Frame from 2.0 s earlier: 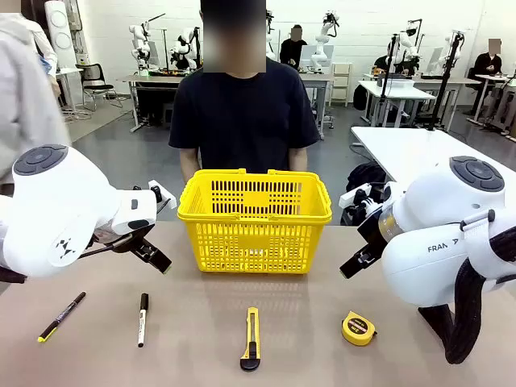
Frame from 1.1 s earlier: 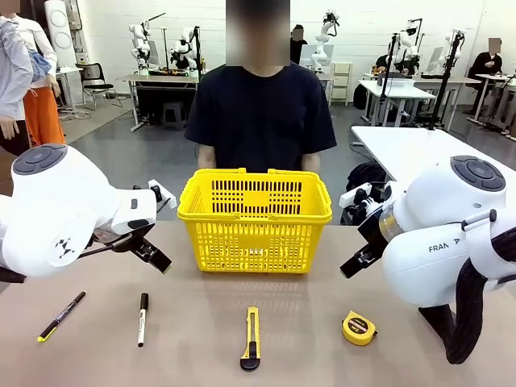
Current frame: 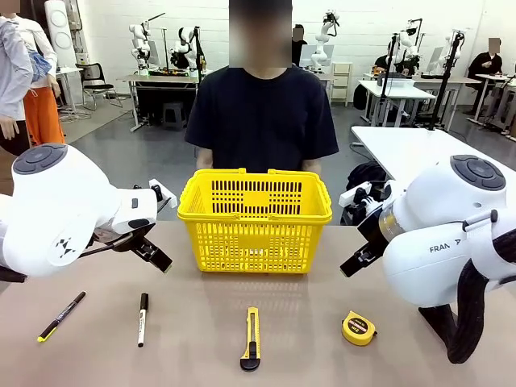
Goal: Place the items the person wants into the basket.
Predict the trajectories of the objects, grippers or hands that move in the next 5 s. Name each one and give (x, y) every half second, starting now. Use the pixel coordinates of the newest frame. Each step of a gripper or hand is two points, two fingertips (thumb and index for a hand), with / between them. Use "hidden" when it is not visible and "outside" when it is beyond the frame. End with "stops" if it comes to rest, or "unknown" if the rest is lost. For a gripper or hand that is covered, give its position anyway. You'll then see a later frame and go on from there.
robot's left gripper: (166, 269)/(141, 251) (156, 220)/(128, 196) (129, 173)/(96, 142) (131, 173)/(97, 142) (103, 158)/(90, 146) outside outside outside stops
robot's right gripper: (371, 255)/(344, 272) (387, 211)/(355, 234) (449, 169)/(405, 204) (450, 166)/(406, 202) (455, 163)/(434, 181) outside outside outside stops

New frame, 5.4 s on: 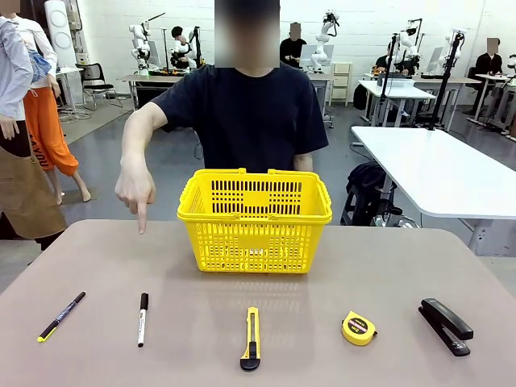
robot's left gripper: outside outside outside (23, 171)/outside (86, 226)/(32, 223) (114, 270)/(65, 267) (119, 273)/(71, 271) (119, 273)/(71, 271) (144, 299)/(98, 296) (158, 326)/(115, 327) (157, 328)/(113, 328)

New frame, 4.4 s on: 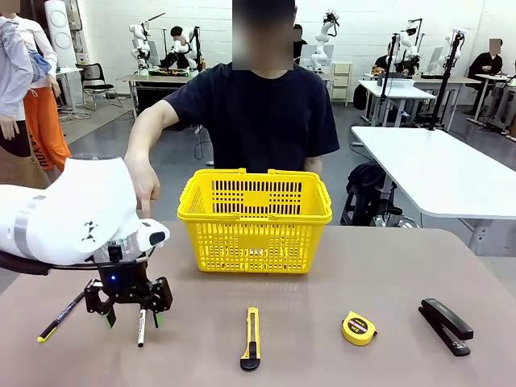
white marker with black cap: (143, 320) (143, 320) (143, 320) (143, 320) (142, 321) (128, 315) (97, 299) (67, 283) (82, 272) (98, 260) (144, 225)
robot's left gripper: (157, 323)/(113, 324) (157, 328)/(114, 328) (153, 331)/(117, 331) (148, 334)/(123, 333) (143, 332)/(134, 331) (140, 332)/(134, 332) (102, 295)/(96, 294) (63, 294)/(56, 294) (63, 297)/(56, 297) (64, 297)/(57, 296) (134, 230)/(131, 228)

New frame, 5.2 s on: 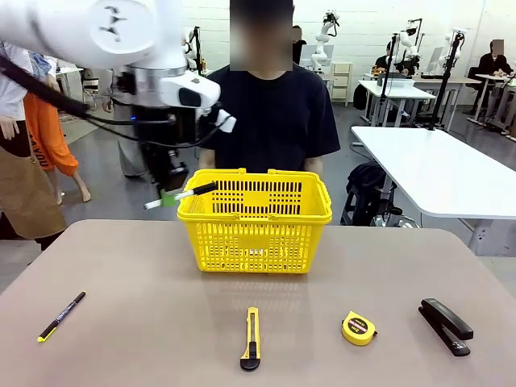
white marker with black cap: (181, 196) (214, 200) (220, 201) (222, 201) (239, 194) (243, 202) (242, 214) (244, 254) stops
robot's left gripper: (165, 206)/(162, 203) (206, 205)/(204, 202) (208, 207)/(206, 204) (209, 208)/(207, 205) (227, 197)/(226, 195) (233, 209)/(232, 206) (233, 220)/(232, 217) (234, 223)/(231, 214) (237, 225)/(231, 206) stops

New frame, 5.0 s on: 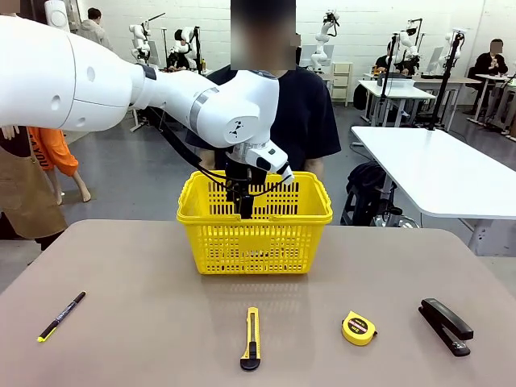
robot's left gripper: (238, 225)/(231, 203) (237, 203)/(228, 181) (158, 198)/(145, 169) (119, 228)/(106, 199) (123, 226)/(109, 198) (122, 225)/(109, 197) (59, 186)/(65, 166) outside outside outside outside

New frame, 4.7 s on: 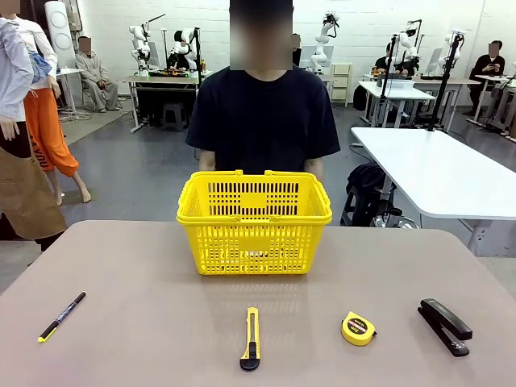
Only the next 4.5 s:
hand on the right: outside outside outside (414, 193)/(427, 202) (406, 196)/(420, 210) (397, 199)/(412, 219) (391, 200)/(406, 225) (393, 199)/(409, 223) (396, 197)/(412, 222) (402, 200)/(418, 225)
robot's right gripper: outside outside outside outside outside outside outside outside/(506, 263) (510, 294)/(471, 296) (494, 305)/(459, 310)

